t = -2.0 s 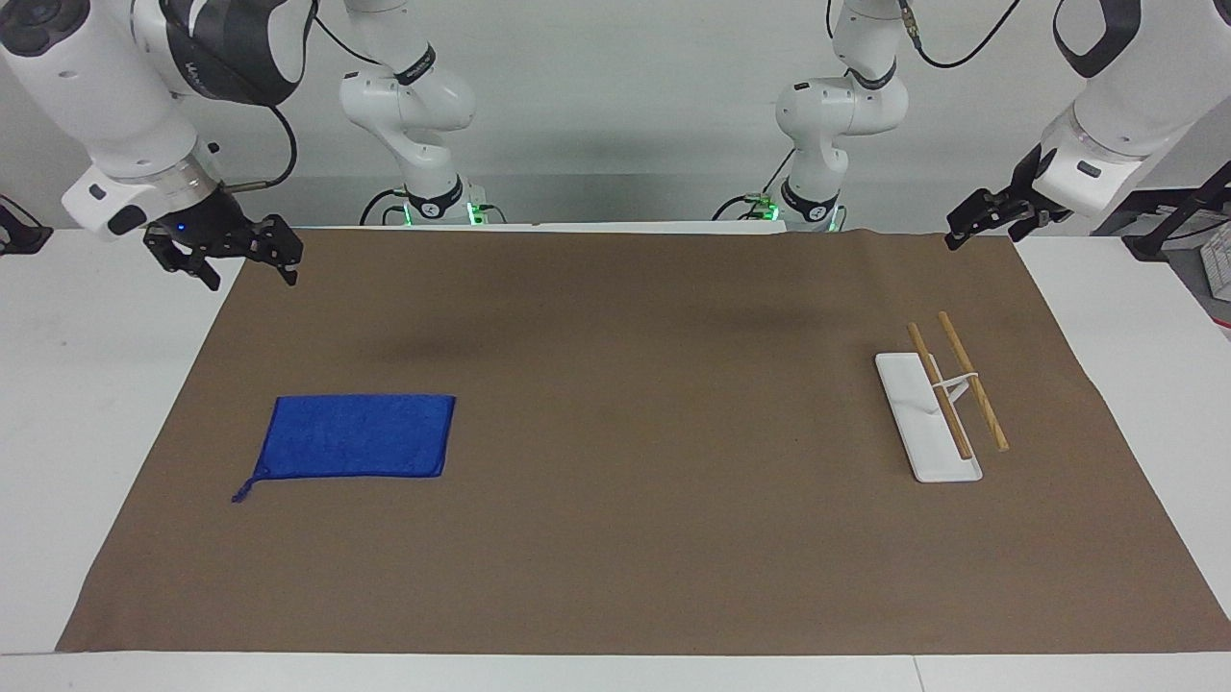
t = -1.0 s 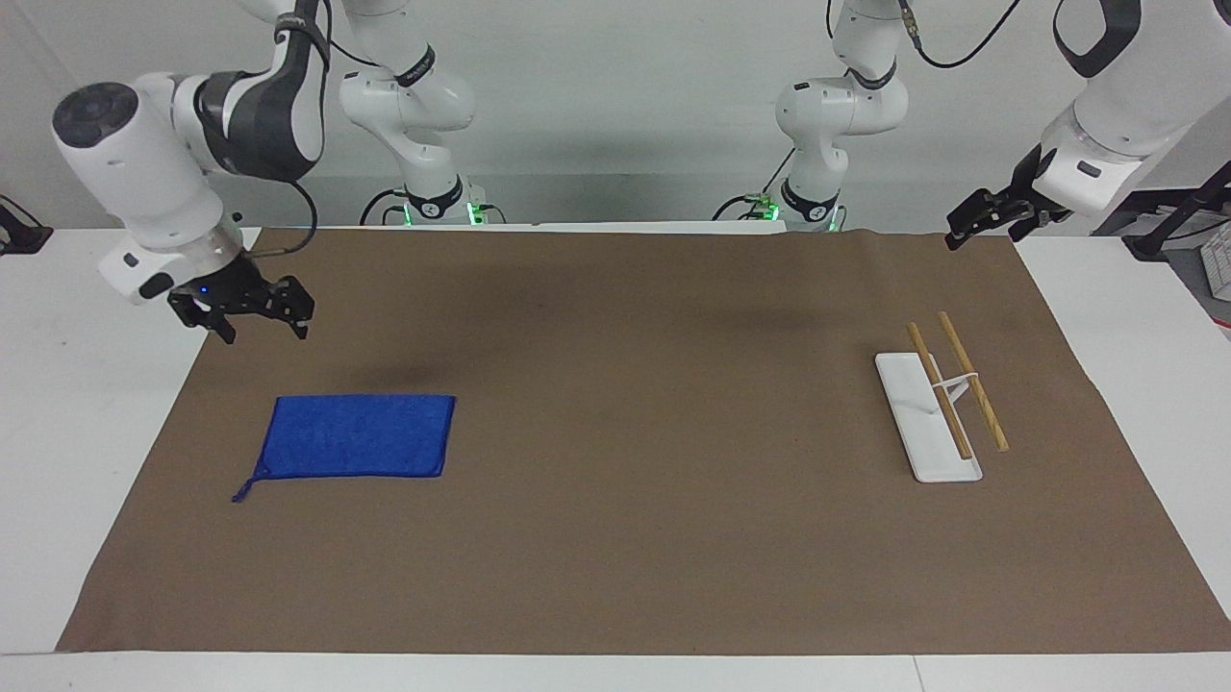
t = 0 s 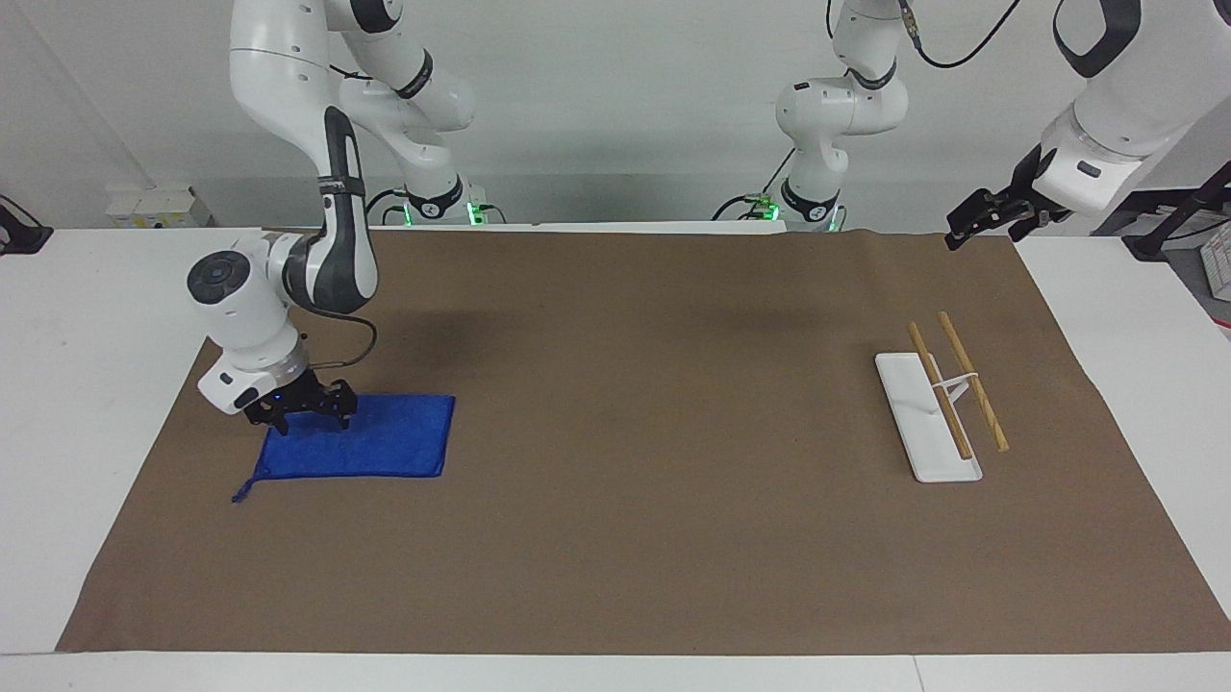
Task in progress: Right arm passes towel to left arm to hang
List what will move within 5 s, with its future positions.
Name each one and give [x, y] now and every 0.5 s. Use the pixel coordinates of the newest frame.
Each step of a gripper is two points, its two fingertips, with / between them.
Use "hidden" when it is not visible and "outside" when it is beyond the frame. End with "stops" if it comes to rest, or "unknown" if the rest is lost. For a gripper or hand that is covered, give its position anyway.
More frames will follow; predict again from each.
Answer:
blue towel: [356, 436] [356, 436] [356, 436] [354, 433] [361, 430] [389, 421] [462, 392] [589, 351] [719, 303] [781, 282] [789, 279]
robot's left gripper: [955, 243]/[1014, 234] [955, 243]/[1014, 234] [955, 243]/[1014, 234] [955, 243]/[1014, 234] [955, 243]/[1014, 234] [955, 243]/[1014, 234] [970, 252]/[1022, 234] [943, 308]/[951, 268] [884, 315]/[867, 267] [861, 309]/[841, 261] [847, 306]/[830, 259]
robot's right gripper: [289, 432]/[345, 426] [298, 434]/[351, 428] [307, 434]/[354, 428] [322, 435]/[343, 432] [336, 432]/[343, 431] [361, 410]/[368, 409] [448, 370]/[455, 371] [593, 323]/[599, 326] [719, 278]/[725, 281] [781, 258]/[786, 261] [783, 259]/[787, 262]

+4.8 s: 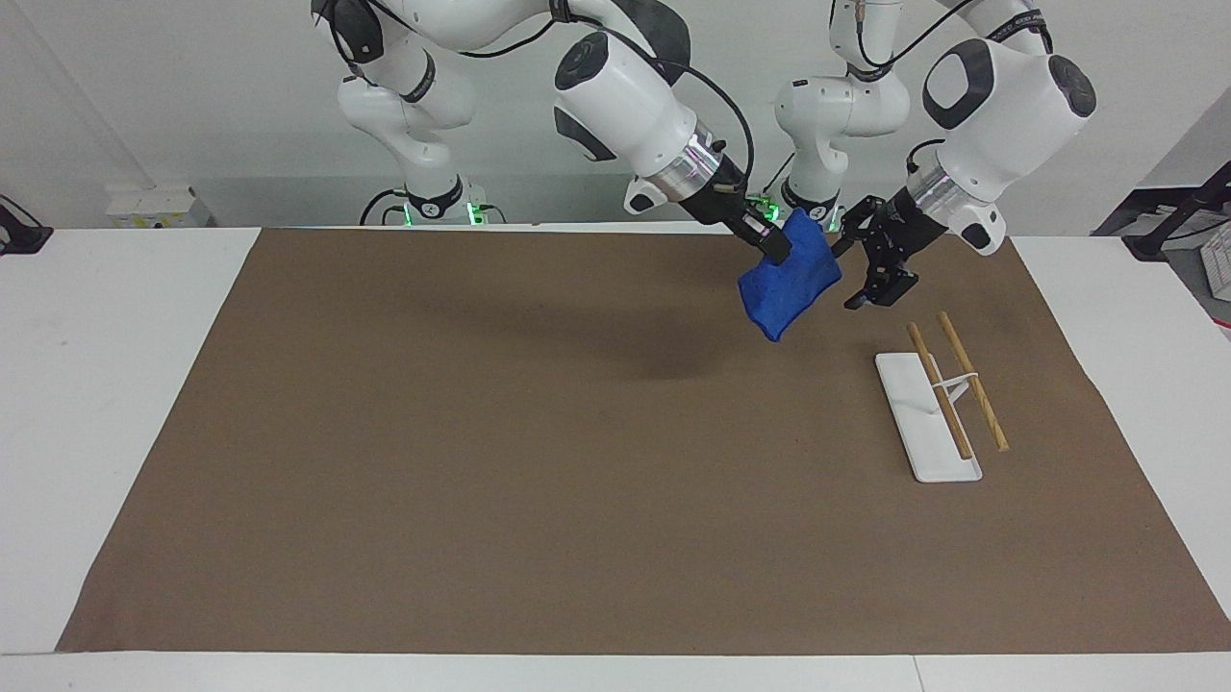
blue towel: [789, 279] [789, 279] [790, 279] [791, 279] [780, 304] [803, 335] [808, 338] [886, 352] [909, 357] [935, 362] [961, 368]
robot's left gripper: [852, 306]/[833, 258] [840, 304]/[824, 261] [829, 294]/[825, 282] [829, 290]/[828, 289] [829, 290]/[829, 289] [843, 306]/[843, 305] [860, 315]/[860, 314] [921, 326]/[921, 326] [954, 336]/[954, 335] [1002, 351]/[1002, 350] [1045, 351]/[1045, 351]
robot's right gripper: [783, 258]/[787, 261] [783, 259]/[787, 262] [783, 258]/[788, 262] [783, 258]/[788, 261] [778, 256]/[791, 265] [746, 259]/[791, 273] [613, 317]/[672, 320] [423, 314]/[486, 320] [261, 284]/[329, 286] [218, 274]/[288, 272] [228, 266]/[298, 263]

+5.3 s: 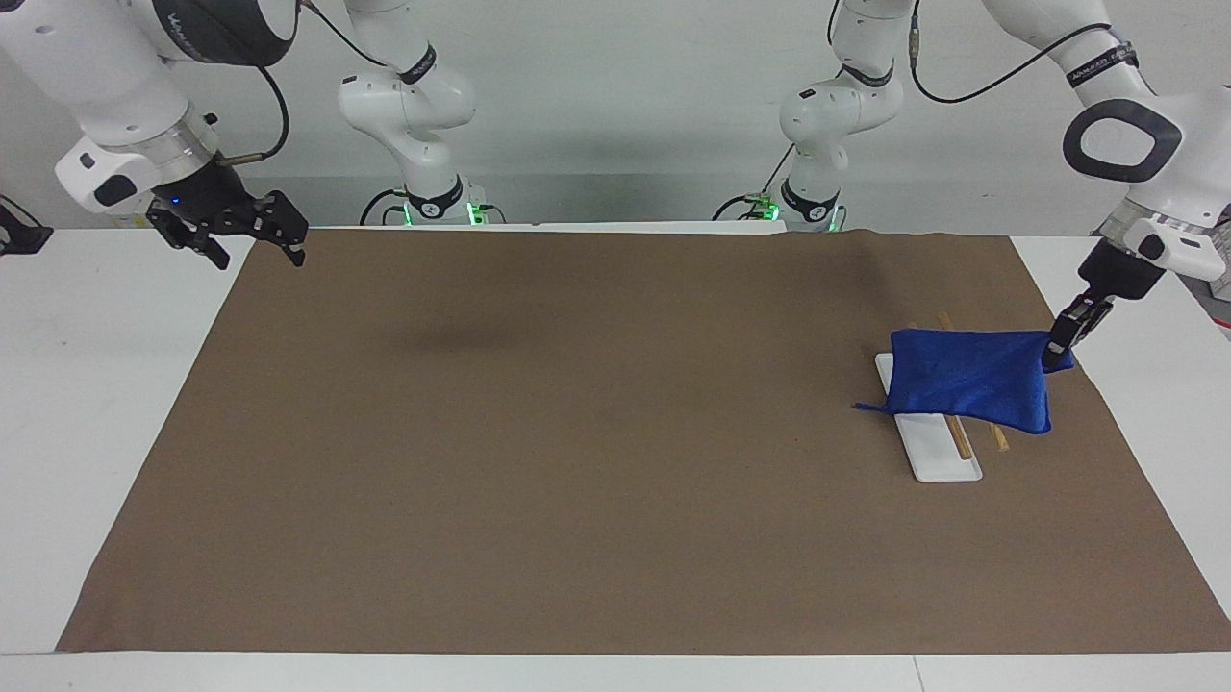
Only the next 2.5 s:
blue towel: [971, 375] [961, 376] [939, 380] stops
robot's left gripper: [1051, 361]/[1051, 361] [1047, 359]/[1048, 359] [1041, 356]/[1060, 344] [1052, 337]/[1091, 321] [979, 275]/[1036, 268] [948, 257]/[1011, 254]

